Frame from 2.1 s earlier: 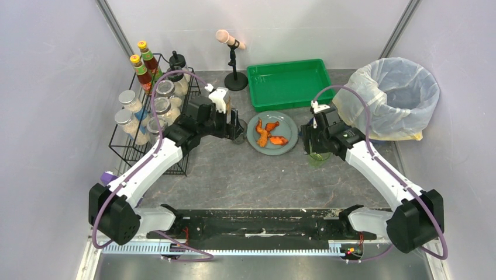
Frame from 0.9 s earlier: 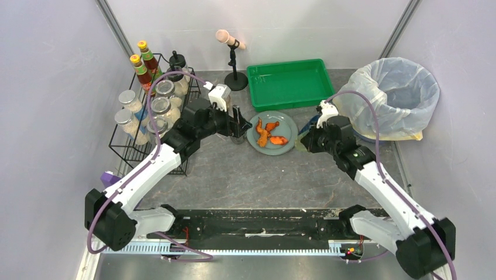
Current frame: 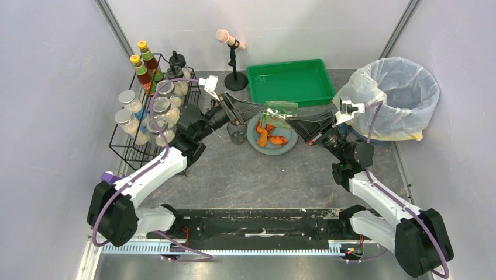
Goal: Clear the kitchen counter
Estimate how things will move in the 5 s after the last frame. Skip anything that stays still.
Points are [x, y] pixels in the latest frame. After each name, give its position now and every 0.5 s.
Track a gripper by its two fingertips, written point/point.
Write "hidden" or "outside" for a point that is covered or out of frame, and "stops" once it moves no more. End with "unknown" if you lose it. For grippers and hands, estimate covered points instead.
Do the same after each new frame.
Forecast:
green glass tumbler: [280, 114] [280, 111] [278, 102] [272, 88] [264, 78] stops
robot's left gripper: [259, 106]/[265, 106] [269, 109]/[272, 110] [270, 107]/[273, 107] [257, 79]/[270, 81] [253, 70]/[267, 72] [254, 72]/[266, 74] [250, 70]/[262, 72] [249, 71]/[263, 73] [248, 71]/[264, 73] [247, 70]/[263, 72] [227, 79]/[246, 80]
robot's right gripper: [287, 118]/[287, 118] [286, 116]/[286, 116] [287, 118]/[287, 112] [294, 118]/[311, 113] [303, 124]/[325, 119] [306, 132]/[329, 125] [307, 133]/[330, 127] [307, 133]/[330, 126] [307, 133]/[330, 126] [306, 133]/[328, 126] [297, 134]/[317, 128]

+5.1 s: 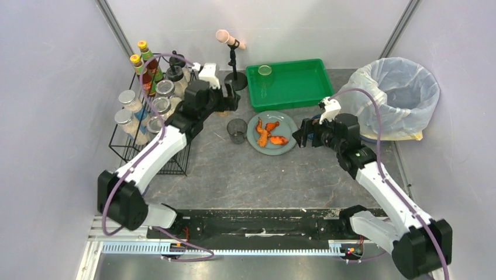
smoky grey glass tumbler: [237, 131] [237, 131] [237, 131] [240, 130] [247, 126] [260, 118] [267, 114] [270, 113] [271, 97] [266, 90] [265, 90]
robot's left gripper: [220, 95]/[239, 96] [213, 129]/[230, 129] [214, 139]/[230, 138] [214, 140]/[230, 139] [217, 131]/[232, 128] [237, 111]/[246, 109] [256, 113]/[261, 112] [262, 112]/[264, 110] [260, 95]/[268, 94] [255, 84]/[269, 87] [259, 83]/[272, 86]
robot's right gripper: [293, 134]/[312, 130] [262, 129]/[279, 127] [245, 124]/[256, 124] [245, 128]/[245, 128] [256, 123]/[257, 123] [269, 113]/[269, 113] [272, 111]/[272, 111] [275, 112]/[275, 112] [290, 114]/[296, 116] [307, 125]/[327, 127] [315, 132]/[337, 132]

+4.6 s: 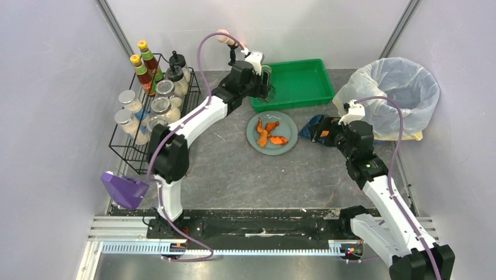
robot's left gripper: [255, 85]/[269, 88] [259, 83]/[272, 86] [256, 87]/[268, 91] [256, 88]/[271, 92] [254, 85]/[270, 90] [224, 84]/[237, 86] [222, 103]/[230, 104] [223, 103]/[232, 104] [220, 95]/[230, 96] [212, 93]/[221, 92] [220, 100]/[220, 100]

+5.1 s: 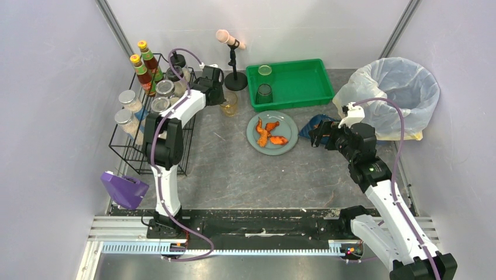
amber glass tumbler: [228, 103] [238, 92] [250, 92] [258, 97] [260, 95] [265, 83] [269, 73] [267, 87] [263, 87] stops
robot's left gripper: [221, 102]/[221, 102] [230, 86]/[230, 86] [240, 90]/[240, 90] [250, 96]/[250, 96] [251, 96]/[251, 96] [226, 111]/[236, 108] [208, 122]/[223, 121] [207, 127]/[222, 125] [208, 130]/[223, 129] [214, 134]/[229, 133] [225, 138]/[238, 136]
robot's right gripper: [309, 132]/[331, 132] [296, 121]/[312, 121] [282, 110]/[289, 107] [267, 100]/[269, 95] [265, 99]/[264, 95] [262, 81]/[269, 78] [270, 71]/[285, 67] [267, 84]/[281, 79] [259, 84]/[272, 79] [257, 80]/[275, 72] [272, 88]/[293, 82]

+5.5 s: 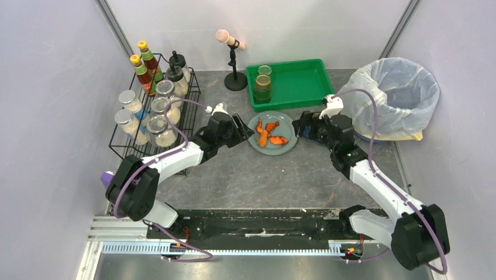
round grey-green plate: [272, 133] [272, 133] [272, 133] [273, 133] [274, 133] [271, 140] [270, 146] [270, 148] [268, 148] [269, 144] [270, 133]
fried chicken wing: [262, 133] [262, 133] [262, 133] [263, 133] [264, 132] [261, 139] [260, 145] [260, 146] [259, 147] [258, 144] [257, 133]
small fried drumstick: [271, 126] [271, 126] [272, 126] [273, 126] [274, 126] [271, 132] [271, 139] [270, 140] [269, 140] [268, 137] [270, 126]
plump fried chicken piece: [278, 141] [278, 141] [279, 140] [279, 140] [281, 140] [277, 148] [276, 154] [276, 155] [274, 155] [275, 152] [277, 142]
robot's left gripper: [243, 138]/[253, 132] [243, 147]/[250, 140] [250, 143]/[255, 137] [254, 139]/[257, 135] [256, 136]/[256, 136] [252, 145]/[252, 145] [250, 151]/[250, 151] [251, 153]/[251, 153] [250, 153]/[250, 153] [250, 155]/[250, 154] [240, 144]/[250, 139]
robot's right gripper: [294, 121]/[314, 120] [298, 132]/[318, 130] [299, 137]/[320, 136] [301, 139]/[321, 138] [295, 156]/[311, 160] [293, 161]/[302, 168] [292, 157]/[298, 164] [287, 148]/[291, 155] [283, 146]/[285, 150] [286, 149]/[287, 149] [287, 135]/[287, 136]

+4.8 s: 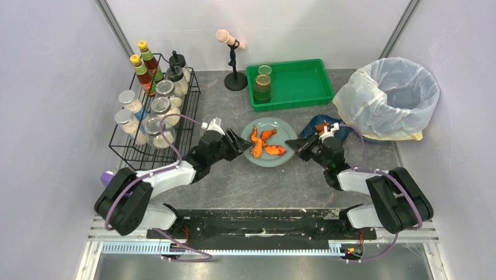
round grey-green plate: [269, 142] [272, 115] [298, 82] [356, 71] [411, 70] [417, 86] [408, 76] [411, 60] [406, 45] [342, 42] [317, 72]
fried chicken wing: [257, 142] [260, 114] [284, 79] [340, 65] [396, 60] [398, 82] [373, 76] hidden hidden hidden hidden
small fried drumstick: [268, 135] [273, 106] [299, 73] [360, 64] [417, 64] [419, 80] [380, 75] hidden hidden hidden hidden
plump fried chicken piece: [275, 150] [280, 125] [303, 93] [355, 81] [404, 79] [408, 94] [381, 91] hidden hidden hidden hidden
robot's left gripper: [245, 149]/[252, 144] [225, 130]/[238, 127] [208, 127]/[225, 126] [202, 127]/[221, 128] [201, 128]/[220, 128] [201, 128]/[220, 129] [201, 127]/[219, 127] [200, 127]/[218, 127] [199, 127]/[218, 127] [199, 126]/[217, 126] [201, 133]/[219, 132]
robot's right gripper: [286, 141]/[287, 142] [292, 117]/[292, 117] [319, 87]/[319, 88] [374, 83]/[374, 84] [427, 85]/[426, 87] [432, 95]/[432, 96] [425, 77]/[426, 78] [438, 66]/[440, 67] [430, 46]/[431, 47] [357, 42]/[358, 43] [329, 71]/[331, 71]

